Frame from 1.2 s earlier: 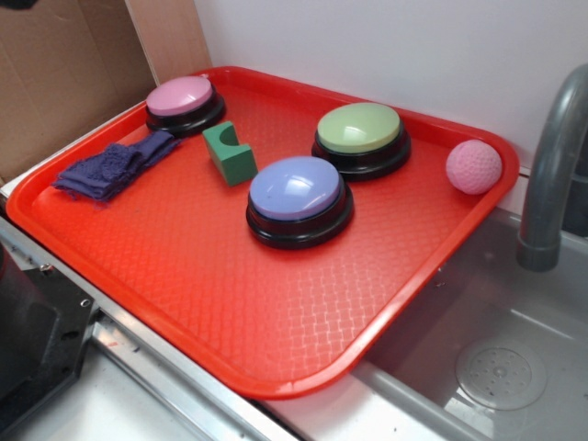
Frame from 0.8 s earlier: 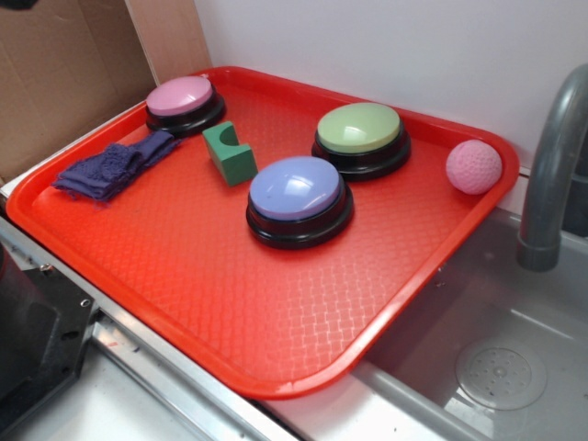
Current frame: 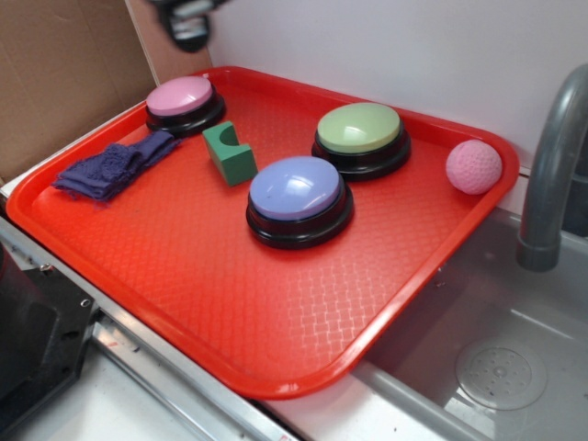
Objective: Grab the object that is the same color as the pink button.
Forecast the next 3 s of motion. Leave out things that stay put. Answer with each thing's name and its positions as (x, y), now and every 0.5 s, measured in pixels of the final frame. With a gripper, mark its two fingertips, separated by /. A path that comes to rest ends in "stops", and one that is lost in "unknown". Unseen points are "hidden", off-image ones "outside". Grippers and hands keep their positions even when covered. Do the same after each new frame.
pink dimpled ball: (474, 167) (474, 167) (478, 167) (480, 167) (478, 166) (476, 165) (407, 135)
robot's right gripper: (223, 14)/(243, 52) (391, 85)/(382, 130) (498, 143)/(464, 190) (506, 155)/(480, 187) (499, 160)/(486, 178) (490, 164)/(481, 177) (388, 106)/(387, 119)

